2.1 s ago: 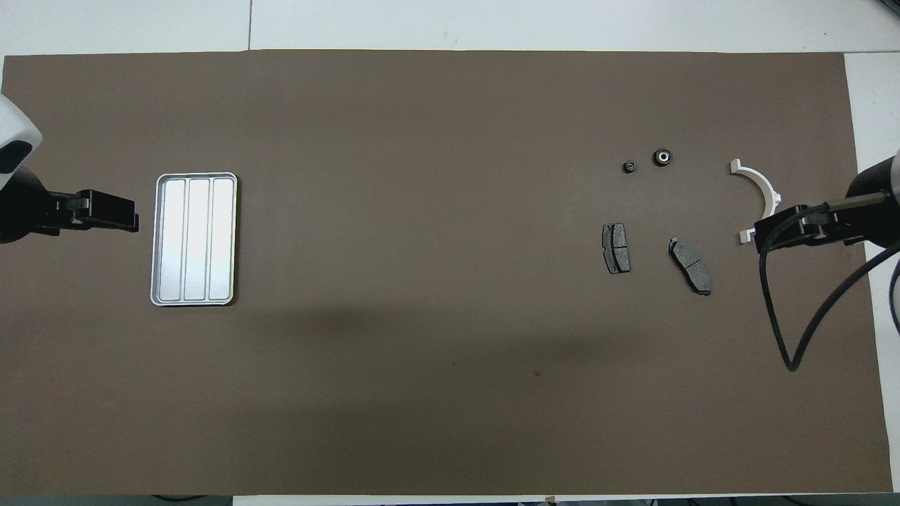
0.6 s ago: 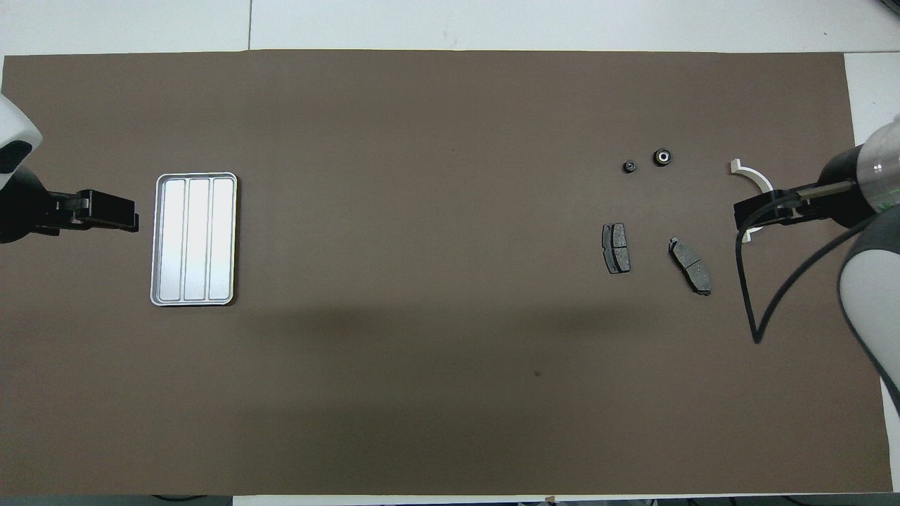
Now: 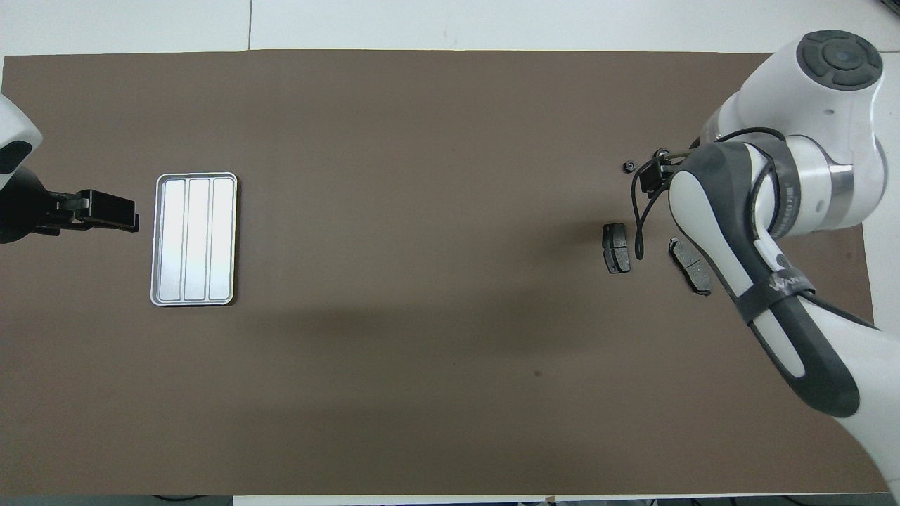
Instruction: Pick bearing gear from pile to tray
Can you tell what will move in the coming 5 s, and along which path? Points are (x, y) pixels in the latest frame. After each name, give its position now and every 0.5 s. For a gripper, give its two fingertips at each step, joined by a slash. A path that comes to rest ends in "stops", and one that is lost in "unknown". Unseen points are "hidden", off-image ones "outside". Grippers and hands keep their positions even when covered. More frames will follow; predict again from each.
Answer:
robot's right gripper: (708, 186)/(651, 192) (662, 171)/(611, 170) (654, 161)/(605, 159) (649, 161)/(606, 157) (651, 168)/(611, 163) (641, 167)/(616, 163) (636, 166)/(624, 164) (660, 172)/(646, 170) (523, 219)/(507, 213) (413, 255)/(401, 247) (404, 254)/(394, 247)

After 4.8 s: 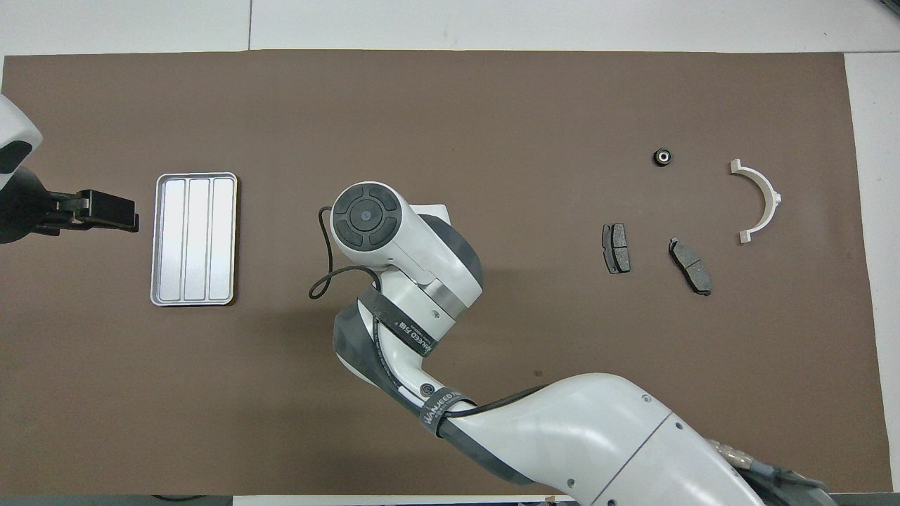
small black bearing gear: hidden hidden hidden (401, 249) (401, 249) (401, 249) (401, 249) (401, 249) hidden hidden (302, 232)
robot's left gripper: (129, 222)/(54, 226) (129, 222)/(54, 226) (129, 222)/(54, 226) (129, 222)/(54, 226) (129, 222)/(55, 226) (219, 218)/(150, 237) (371, 221)/(321, 246) (409, 226)/(368, 252) (421, 241)/(382, 265) (400, 245)/(390, 251) (361, 234)/(351, 241)
robot's right gripper: (403, 258)/(392, 251) (406, 251)/(396, 244) (421, 258)/(395, 240) (521, 199)/(470, 177) (687, 147)/(628, 141) (705, 154)/(653, 149) (687, 155)/(639, 151) (683, 152)/(635, 148) (680, 154)/(635, 149) (667, 151)/(648, 150) (667, 152)/(650, 150)

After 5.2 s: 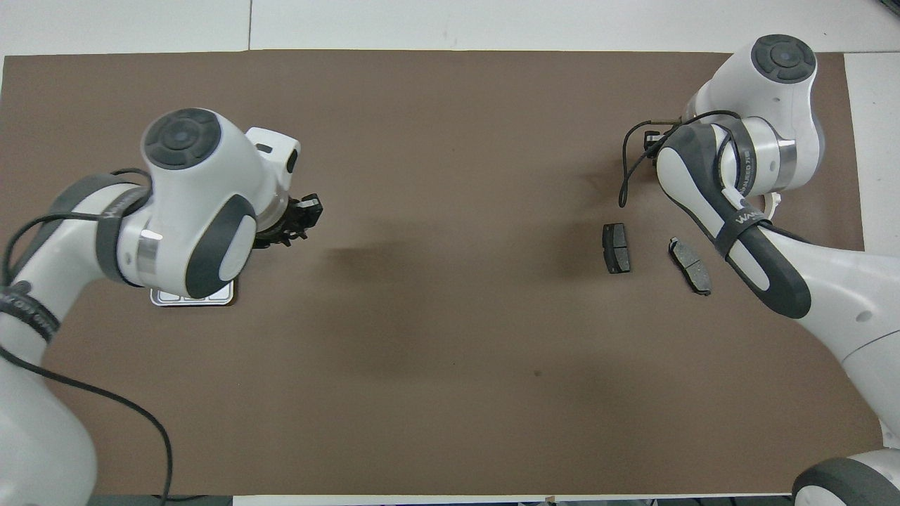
small black bearing gear: (302, 232) (211, 229) (200, 247) (201, 259) (194, 260) (194, 260) (194, 260) hidden hidden (194, 260) (194, 260)
robot's left gripper: (303, 231)/(291, 237) (204, 228)/(191, 231) (201, 245)/(188, 247) (201, 259)/(188, 261) (197, 260)/(182, 262) (208, 247)/(164, 253) (241, 233)/(192, 247) (291, 235)/(245, 257) (381, 230)/(339, 257) (422, 247)/(382, 273) (421, 246)/(385, 270)
robot's right gripper: (674, 161)/(656, 160) (652, 172)/(628, 171) (466, 238)/(444, 229) (420, 260)/(404, 250) (420, 257)/(405, 248) (416, 255)/(401, 246) (435, 255)/(394, 230) (491, 213)/(448, 190) (549, 187)/(502, 171) (595, 172)/(544, 165) (730, 169)/(669, 175)

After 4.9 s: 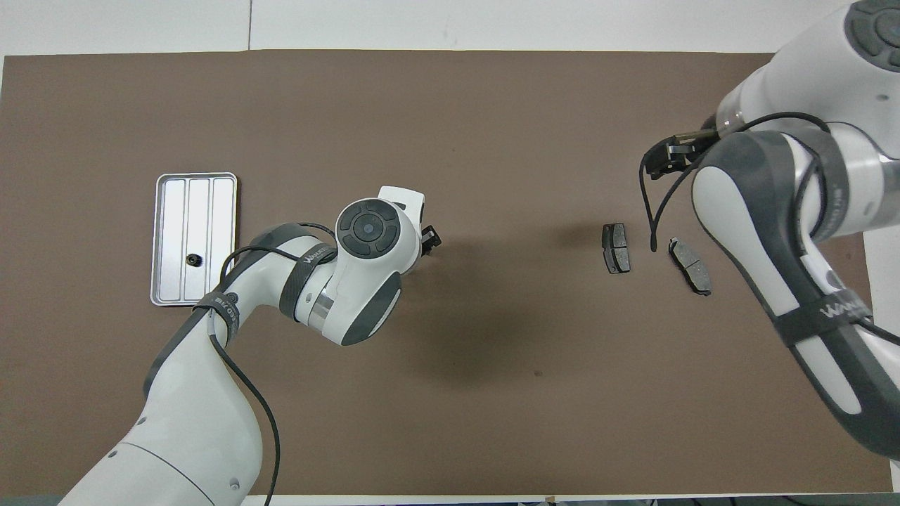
large black bearing gear: hidden (405, 259) (406, 260) (362, 254) (251, 220) (198, 198) (193, 208) stops
robot's left gripper: (423, 248)/(386, 271) (412, 240)/(383, 260) (409, 245)/(394, 255) (381, 247)/(367, 256) (259, 208)/(242, 215) (203, 186)/(187, 192) (194, 196)/(178, 201) (195, 196)/(179, 201) (194, 194)/(145, 210) (127, 226)/(63, 247) (128, 246)/(59, 268)
robot's right gripper: (714, 167)/(654, 172) (827, 204)/(753, 216) (849, 229)/(773, 240) (848, 230)/(771, 238) (848, 228)/(772, 237) (847, 221)/(770, 230) (850, 209)/(773, 218) stops

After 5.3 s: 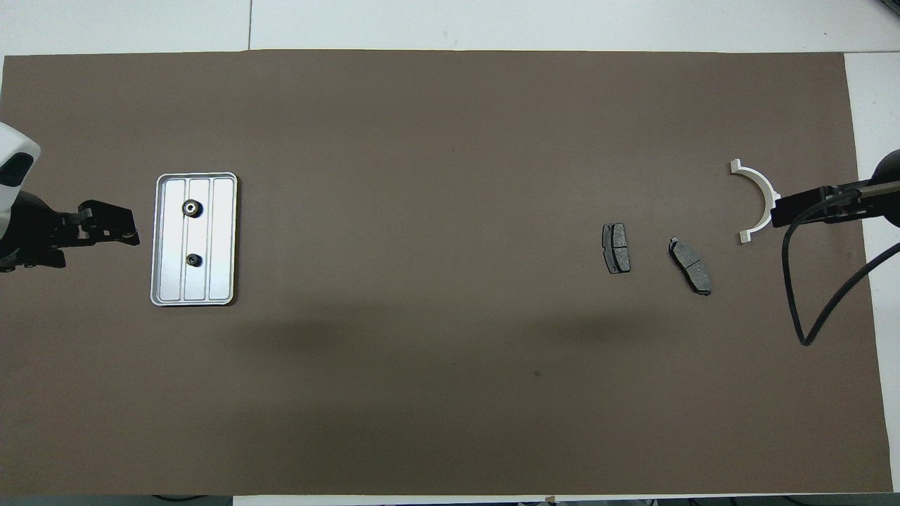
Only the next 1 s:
robot's left gripper: (128, 235)/(59, 257) (126, 218)/(54, 239) (119, 222)/(42, 242)

